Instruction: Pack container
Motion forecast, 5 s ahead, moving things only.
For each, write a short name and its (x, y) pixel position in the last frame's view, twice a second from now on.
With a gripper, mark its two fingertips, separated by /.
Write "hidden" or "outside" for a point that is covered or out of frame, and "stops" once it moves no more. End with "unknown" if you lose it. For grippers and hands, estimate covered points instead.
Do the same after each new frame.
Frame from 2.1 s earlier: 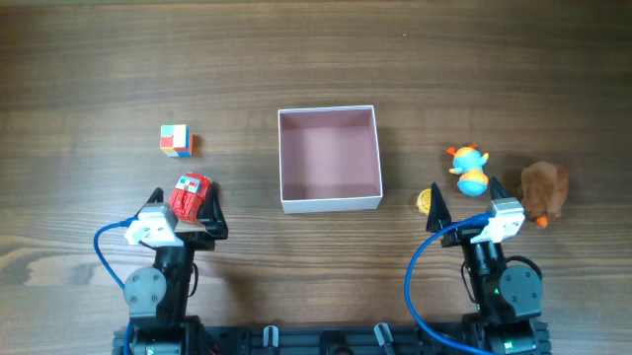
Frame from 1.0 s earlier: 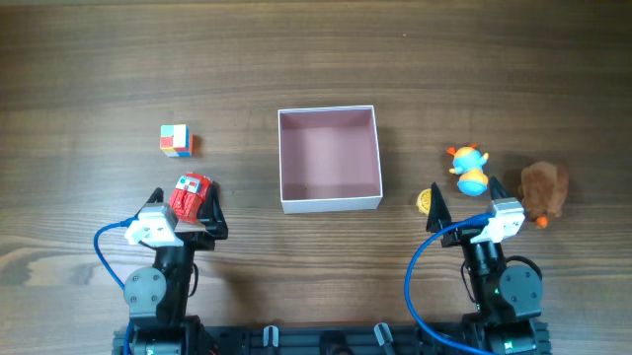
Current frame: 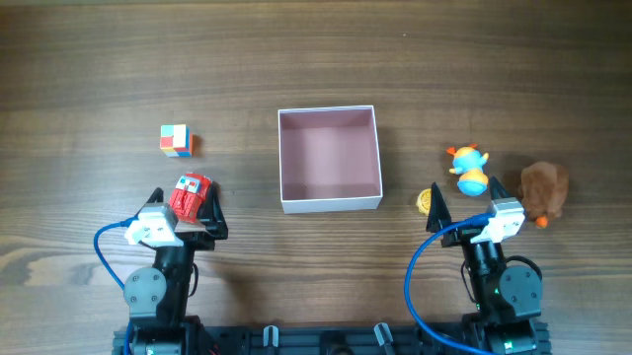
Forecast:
white box with pink interior: (330, 159) (330, 159) (330, 159) (330, 159) (330, 159) (330, 159) (330, 159) (323, 159) (313, 159) stops
red toy truck: (190, 197) (190, 197) (190, 197) (190, 197) (190, 197) (197, 192) (239, 124) (307, 130) (288, 147) stops
robot's left gripper: (162, 190)/(212, 188) (162, 190)/(212, 188) (159, 191)/(209, 187) (153, 178)/(205, 165) (166, 194)/(214, 193) (184, 203)/(204, 203) (228, 127)/(247, 128) (298, 157)/(315, 159) (272, 145)/(309, 150) (133, 119)/(187, 101) (153, 143)/(198, 138)
robot's right gripper: (436, 185)/(488, 178) (436, 185)/(488, 178) (430, 191)/(480, 183) (421, 178)/(471, 176) (417, 186)/(465, 189) stops

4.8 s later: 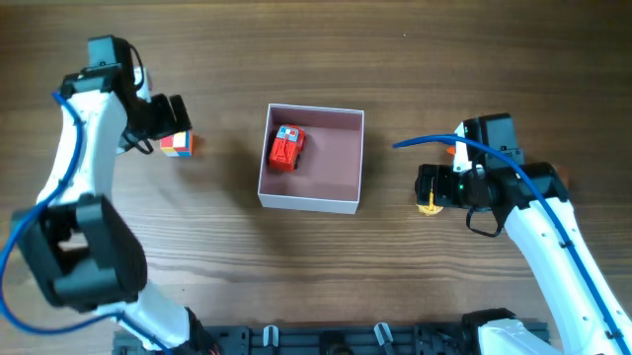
white box with pink interior: (311, 159) (311, 159) (311, 159) (311, 159) (304, 156) (298, 154) stops
red toy truck: (286, 148) (286, 148) (286, 148) (286, 148) hidden (272, 139) stops
multicolored puzzle cube: (177, 140) (177, 140) (176, 140) hidden (305, 144) stops
robot's left gripper: (141, 140)/(186, 126) (159, 142)/(199, 139) (170, 142)/(189, 140) (244, 101)/(268, 109) (307, 150)/(328, 159) (294, 128)/(336, 145) (143, 128)/(195, 108) (163, 155)/(210, 138) stops
robot's right gripper: (418, 186)/(467, 189) (418, 186)/(467, 189) (418, 185)/(467, 189) (418, 184)/(466, 188) (418, 187)/(467, 190) (418, 187)/(467, 190) (408, 163)/(458, 162) (399, 203)/(443, 205) (404, 201)/(449, 202) (412, 199)/(439, 198) (413, 205)/(434, 205)

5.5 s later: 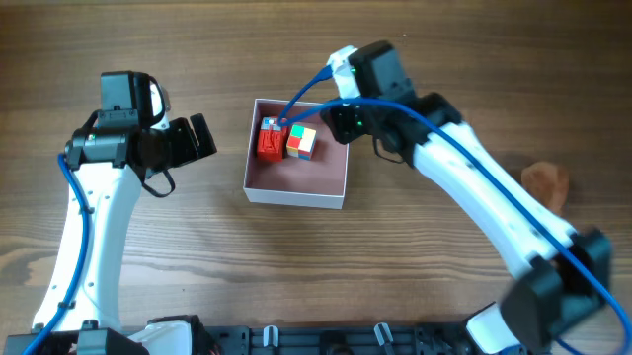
blue and orange toy duck: hidden (469, 170) (469, 170) (469, 170) (469, 170) (421, 156) (372, 141) (334, 133) (333, 146) stops
robot's right gripper: (323, 114)/(344, 103) (317, 134)/(339, 121) (344, 143)/(373, 132) (458, 136)/(505, 149) (452, 168)/(483, 175) (454, 166)/(456, 166) (339, 116)/(340, 117) (320, 123)/(343, 134) (322, 126)/(348, 132) (563, 119)/(610, 159) (526, 157)/(572, 180)

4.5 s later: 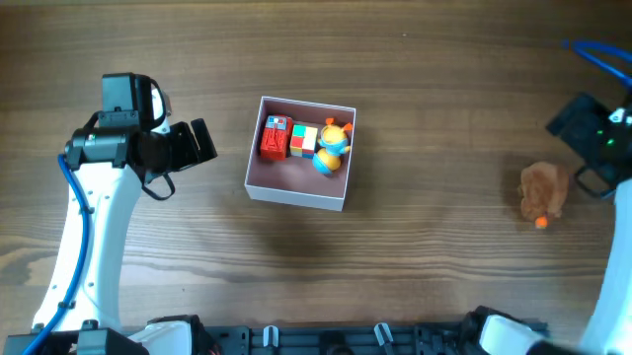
brown plush animal: (544, 193) (540, 185) (537, 177) (487, 170) (368, 165) (296, 168) (295, 175) stops
robot's left gripper: (164, 162)/(211, 145) (164, 162)/(211, 145) (164, 162)/(211, 145) (164, 161)/(211, 144) (164, 163)/(212, 146) (164, 163)/(212, 146) (164, 163)/(212, 146) (164, 163)/(212, 146) (164, 163)/(212, 146) (177, 134)/(228, 138) (144, 167)/(207, 175)
robot's right gripper: (563, 119)/(610, 159) (526, 157)/(572, 180) (516, 188)/(541, 200) (494, 130)/(517, 138) (324, 154)/(340, 135) (290, 179)/(299, 159) (288, 186)/(303, 155) (286, 189)/(304, 151) (309, 129)/(320, 119) (459, 81)/(513, 97) (492, 165)/(545, 188)

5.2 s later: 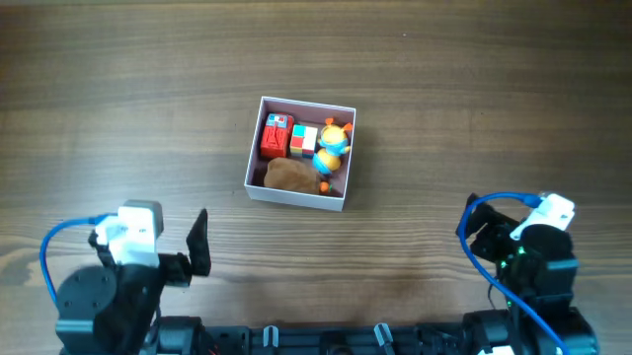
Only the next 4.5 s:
robot's left gripper: (140, 204)/(204, 211) (148, 227)/(209, 233) (148, 227)/(209, 233) (149, 227)/(209, 234) (149, 227)/(209, 234) (139, 236)/(201, 239) (157, 177)/(215, 186) (154, 190)/(207, 188) stops
robot's right gripper: (472, 197)/(519, 218) (467, 200)/(513, 221) (450, 193)/(503, 192) (442, 183)/(496, 178) stops

